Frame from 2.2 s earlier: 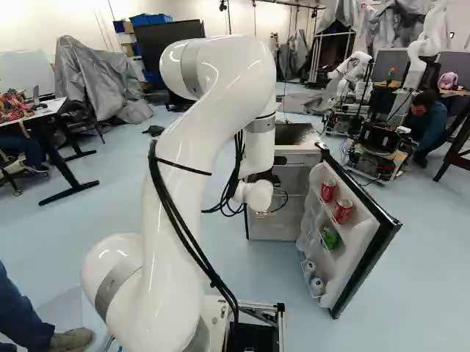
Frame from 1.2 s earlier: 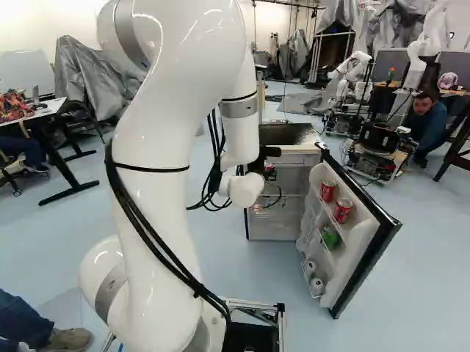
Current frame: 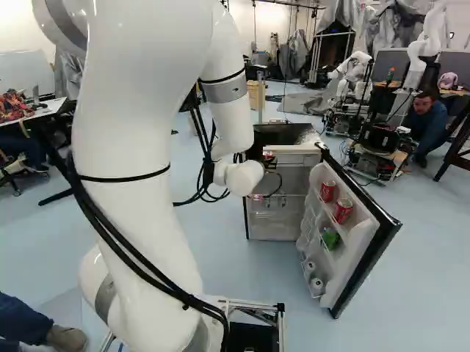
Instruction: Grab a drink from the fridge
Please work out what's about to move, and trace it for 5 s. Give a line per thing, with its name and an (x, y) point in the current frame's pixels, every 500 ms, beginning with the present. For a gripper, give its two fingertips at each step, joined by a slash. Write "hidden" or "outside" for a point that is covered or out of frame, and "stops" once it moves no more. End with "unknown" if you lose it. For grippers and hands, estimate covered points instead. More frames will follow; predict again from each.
red soda can: (268, 161) (268, 157) (268, 153) (267, 150) (267, 145) (268, 139) stops
robot's right gripper: (264, 157)/(274, 158) (264, 153)/(274, 153) (264, 148)/(274, 148) (264, 144)/(274, 144) (265, 140)/(275, 140) (265, 132)/(275, 132) (265, 130)/(275, 129) (265, 127)/(274, 127) (265, 126)/(274, 125) (265, 128)/(274, 128) (265, 130)/(274, 129)

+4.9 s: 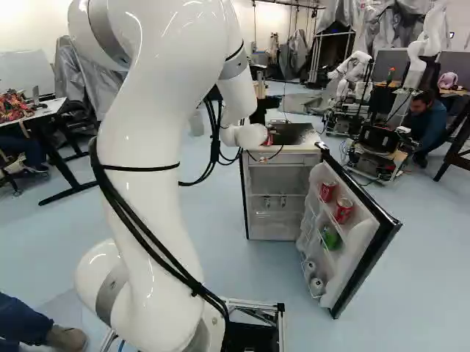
robot's right gripper: (265, 130)/(274, 129) (259, 130)/(279, 129) (256, 133)/(283, 132) (264, 138)/(293, 139) (276, 143)/(307, 146) (289, 139)/(322, 143) (303, 139)/(337, 146) (314, 145)/(348, 156) (323, 153)/(356, 169) (335, 155)/(367, 174) (347, 157)/(379, 177)

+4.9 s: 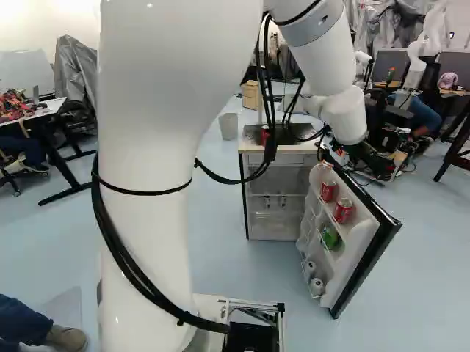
black mini fridge door: (347, 228) (347, 228) (347, 228) (347, 228) (347, 228) (347, 228) (347, 228) (345, 229) (335, 230) (317, 230) (302, 227)
robot's right gripper: (345, 156)/(377, 176) (354, 159)/(385, 182) (361, 162)/(390, 185) (363, 170)/(389, 194) (366, 173)/(392, 198) (364, 174)/(390, 200) (361, 176)/(387, 203) (358, 179)/(384, 206) (352, 181)/(378, 209) (346, 183)/(372, 212) (338, 186)/(364, 215)

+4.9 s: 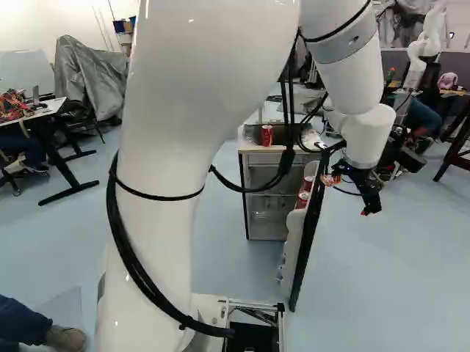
black mini fridge door: (304, 228) (295, 224) (291, 221) (289, 219) (287, 216) (286, 216) (286, 213) (284, 209) (283, 206) (283, 204) (282, 202)
robot's right gripper: (340, 186)/(365, 214) (331, 188)/(356, 217) (320, 189)/(344, 218) (316, 193)/(340, 221) (308, 193)/(331, 221) (298, 190)/(321, 217) (288, 187)/(311, 212) (279, 185)/(303, 207) (270, 182)/(293, 202) (261, 179)/(284, 197) (252, 176)/(276, 192)

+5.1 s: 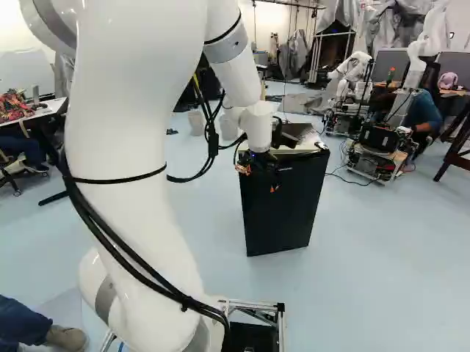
robot's right gripper: (251, 175)/(274, 191) (246, 172)/(270, 186) (244, 169)/(268, 182) (244, 167)/(267, 180) (245, 166)/(267, 178) (245, 164)/(267, 176) (245, 164)/(267, 175) (241, 168)/(264, 180) (247, 166)/(273, 175) (251, 162)/(279, 165) (250, 150)/(278, 148)

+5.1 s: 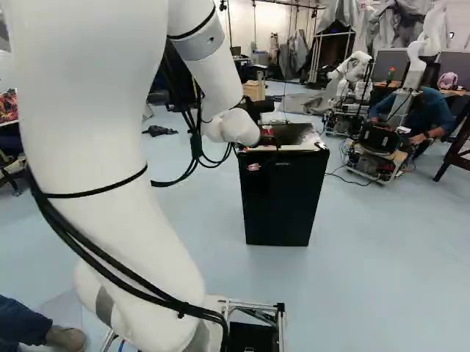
red soda can: (267, 136) (267, 136) (267, 136) (267, 136) (267, 136) (267, 136) (266, 136) (266, 135) (265, 130) (265, 126) (262, 125)
robot's right gripper: (250, 148)/(278, 146) (250, 144)/(278, 143) (252, 138)/(280, 138) (255, 131)/(282, 132) (256, 133)/(282, 135) (256, 131)/(282, 132) (254, 131)/(280, 132) (262, 130)/(273, 131) (263, 125)/(272, 125) (263, 120)/(273, 120) (260, 120)/(270, 120)

